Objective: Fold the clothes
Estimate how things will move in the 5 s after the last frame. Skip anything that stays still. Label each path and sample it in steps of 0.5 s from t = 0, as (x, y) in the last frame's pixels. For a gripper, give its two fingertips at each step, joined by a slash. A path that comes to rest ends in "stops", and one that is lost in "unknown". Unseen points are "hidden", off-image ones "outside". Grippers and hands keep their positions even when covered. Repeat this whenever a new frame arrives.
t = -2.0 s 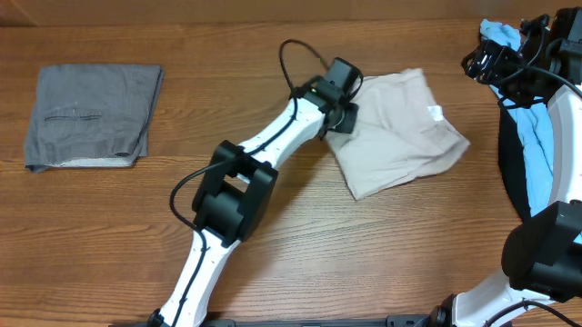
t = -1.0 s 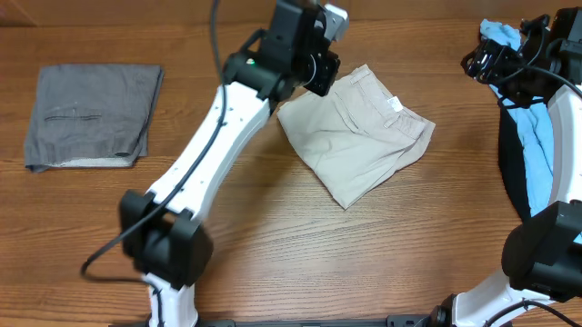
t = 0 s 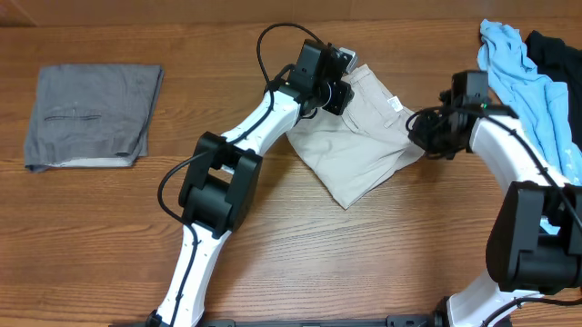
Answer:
robot's left gripper: (348, 90)/(352, 92) (356, 88)/(360, 89) (365, 64)/(369, 66) (356, 83)/(360, 84) (352, 51)/(355, 52) (302, 26)/(305, 27) (297, 83)/(299, 83) (290, 99)/(290, 99) (289, 95)/(289, 95) (297, 97)/(298, 97) (301, 96)/(303, 97)
robot's right gripper: (413, 139)/(413, 139) (416, 152)/(416, 152) (411, 123)/(411, 123) (407, 139)/(407, 139) (412, 136)/(414, 138) (425, 128)/(425, 128) (399, 155)/(399, 155) (390, 158)/(394, 161) (370, 166)/(376, 170) (330, 173)/(346, 182) (332, 173)/(348, 183)

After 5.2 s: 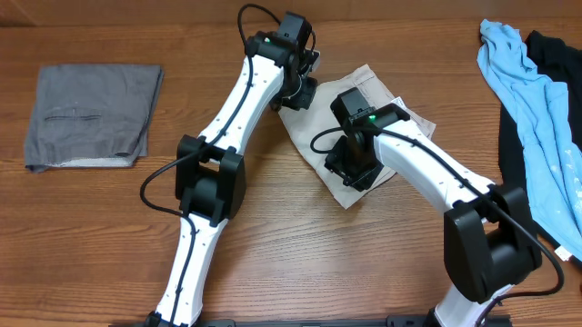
robot's left gripper: (301, 103)/(302, 104) (301, 104)/(302, 105) (300, 109)/(302, 110) (289, 105)/(293, 106) (277, 112)/(292, 115) (282, 134)/(300, 137) (296, 136)/(297, 137) (297, 135)/(298, 135) (284, 110)/(300, 113) (305, 88)/(305, 88) (357, 127)/(357, 127)
robot's right gripper: (333, 172)/(349, 184) (336, 184)/(349, 193) (358, 200)/(358, 200) (359, 198)/(359, 198) (358, 198)/(359, 198) (358, 198)/(359, 199) (362, 201)/(362, 201) (366, 202)/(367, 202) (360, 183)/(372, 188) (411, 108)/(450, 135) (473, 109)/(507, 145)

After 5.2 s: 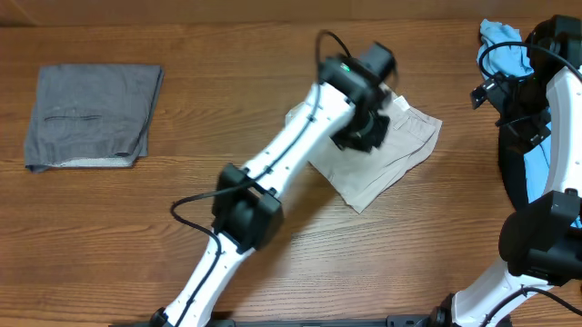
beige folded shorts: (363, 137) (362, 135) (354, 124) (341, 87) (334, 85) (332, 89) (329, 93) (311, 109) (296, 122) stops
robot's left gripper: (372, 155)/(372, 155) (376, 198)/(376, 198) (334, 180)/(334, 180) (242, 101)/(243, 101) (328, 78)/(328, 78) (362, 96)/(362, 96) (341, 131)/(345, 131) (278, 154)/(281, 155) (257, 119)/(270, 122) (228, 113)/(270, 118) (231, 135)/(271, 137)

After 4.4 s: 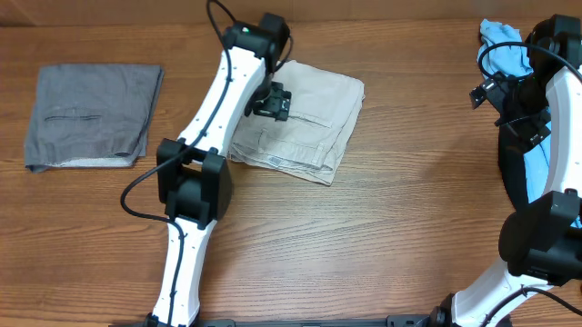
beige folded shorts: (296, 122) (296, 122) (296, 122) (296, 122) (296, 122) (296, 122) (296, 122) (297, 122) (267, 110) (228, 96) (190, 82)
robot's left gripper: (233, 112)/(275, 118) (230, 133)/(270, 135) (230, 137)/(269, 137) (220, 118)/(261, 117) (222, 134)/(261, 134) (225, 138)/(264, 136) (239, 139)/(263, 137) (253, 138)/(255, 138) (247, 128)/(248, 128) (224, 99)/(226, 99) (165, 85)/(167, 85)

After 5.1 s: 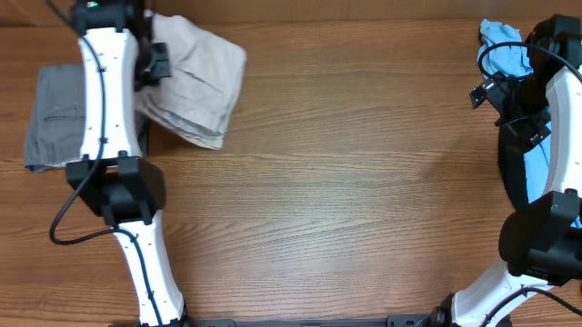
beige folded shorts: (182, 79) (142, 78) (103, 80) (82, 84) (78, 69) (72, 77) (66, 94) (60, 113) stops
grey folded shorts: (93, 116) (92, 116) (79, 119) (64, 122) stops
robot's left gripper: (151, 85)/(153, 85) (114, 78)/(117, 78) (62, 90)/(64, 89) (50, 93)/(54, 92) (61, 74)/(64, 73) (36, 71)/(40, 70) (35, 100)/(38, 99) outside/(19, 112) (48, 97)/(48, 97) (92, 96)/(92, 96) (132, 125)/(132, 125)

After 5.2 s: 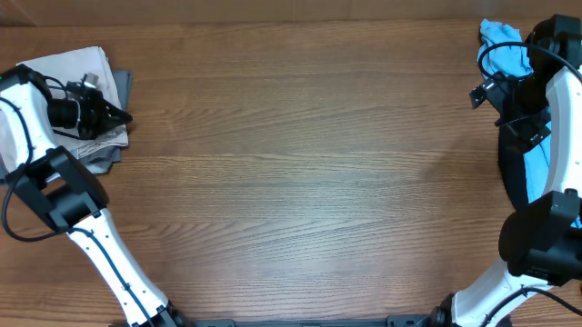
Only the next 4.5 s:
robot's left gripper: (131, 113)/(131, 113) (36, 77)/(36, 77) (24, 129)/(24, 128) (45, 168)/(45, 168) (18, 131)/(18, 131) (95, 56)/(101, 51) (107, 67)/(149, 41) stops
robot's right gripper: (474, 109)/(508, 145) (474, 109)/(508, 145) (474, 109)/(508, 145) (474, 109)/(508, 145) (474, 109)/(508, 145) (474, 109)/(508, 145) (474, 109)/(508, 145) (474, 109)/(508, 145) (474, 109)/(508, 145) (512, 90)/(548, 136)

